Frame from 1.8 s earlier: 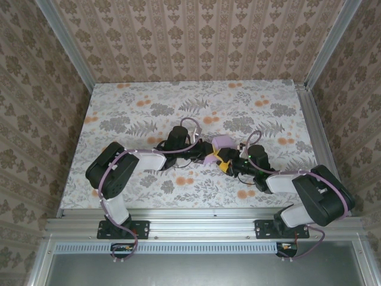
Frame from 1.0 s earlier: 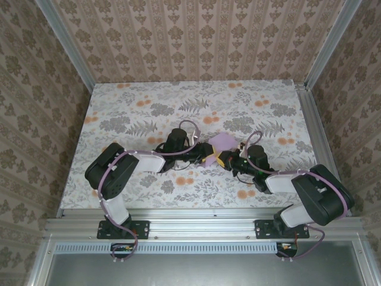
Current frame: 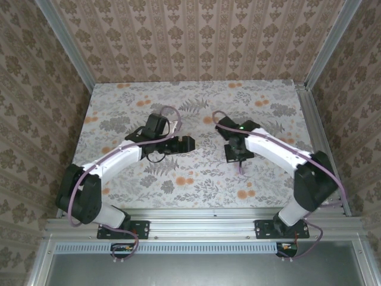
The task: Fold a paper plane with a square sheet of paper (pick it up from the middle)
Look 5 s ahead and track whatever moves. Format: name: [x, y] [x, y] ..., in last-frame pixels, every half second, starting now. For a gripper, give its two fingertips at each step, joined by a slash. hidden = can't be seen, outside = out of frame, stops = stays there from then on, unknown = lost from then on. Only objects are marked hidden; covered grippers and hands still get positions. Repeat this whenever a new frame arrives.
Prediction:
purple sheet of paper: [239, 154] [218, 161] [211, 164] [209, 164] [209, 164] [210, 164] [209, 164] [208, 163] [207, 162] [206, 161] [205, 160]
robot's left gripper: [181, 149]/[194, 147] [171, 157]/[185, 154] [169, 165]/[182, 162] [185, 163]/[194, 162] [199, 167]/[204, 167] [199, 170]/[204, 170] [199, 169]/[204, 170] [199, 169]/[203, 169] [199, 169]/[203, 169] [198, 166]/[203, 166] [196, 163]/[200, 163]
robot's right gripper: [237, 158]/[238, 158] [208, 166]/[212, 165] [192, 169]/[199, 168] [217, 166]/[226, 167] [218, 172]/[226, 175] [216, 172]/[224, 175] [216, 172]/[221, 174] [215, 170]/[215, 171] [210, 168]/[210, 168] stops

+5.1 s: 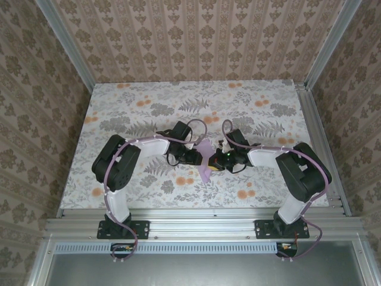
robot's right gripper: [207, 166]/[208, 166] [205, 167]/[205, 167] [205, 164]/[205, 164] [205, 166]/[205, 166] [204, 164]/[204, 164] [204, 164]/[204, 164] [203, 164]/[204, 164] [201, 163]/[204, 164] [199, 160]/[203, 164] [200, 161]/[203, 163] [203, 164]/[203, 164]

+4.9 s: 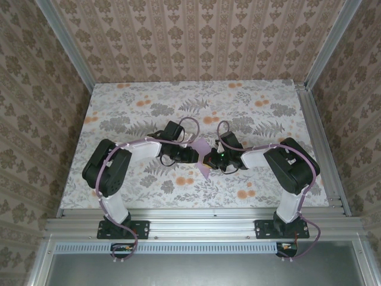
robot's right gripper: [203, 164]/[203, 164] [203, 164]/[203, 164] [202, 164]/[203, 164] [202, 164]/[203, 164] [203, 165]/[203, 165] [203, 170]/[203, 170] [204, 174]/[205, 174] [200, 177]/[201, 177] [201, 182]/[201, 182] [198, 176]/[199, 176] [200, 180]/[200, 180]

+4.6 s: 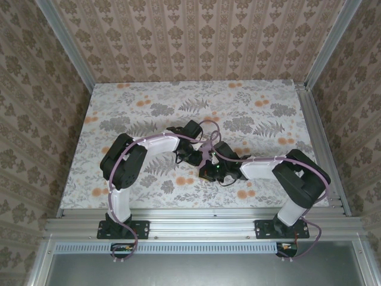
robot's right gripper: [198, 177]/[199, 177] [201, 180]/[202, 181] [207, 164]/[207, 165] [208, 162]/[208, 163] [216, 159]/[216, 160] [209, 157]/[210, 158] [213, 157]/[213, 157] [219, 155]/[219, 155] [216, 159]/[218, 160] [209, 162]/[213, 164] [207, 162]/[211, 164]

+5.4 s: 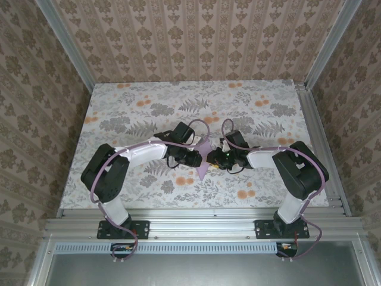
robot's right gripper: [206, 161]/[210, 164] [205, 163]/[207, 164] [202, 163]/[204, 164] [204, 163]/[206, 164] [202, 163]/[202, 163] [201, 164]/[201, 164] [203, 166]/[203, 166] [203, 166]/[204, 166] [203, 166]/[204, 166] [200, 165]/[200, 165] [197, 165]/[197, 165]

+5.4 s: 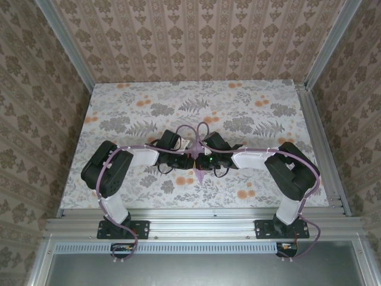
robot's left gripper: [193, 166]/[193, 166] [192, 166]/[193, 166] [192, 163]/[192, 163] [190, 167]/[190, 167] [191, 167]/[191, 167] [191, 167]/[191, 167] [191, 167]/[191, 167] [191, 167]/[191, 167] [191, 167]/[191, 167] [190, 165]/[190, 165] [188, 158]/[188, 158]

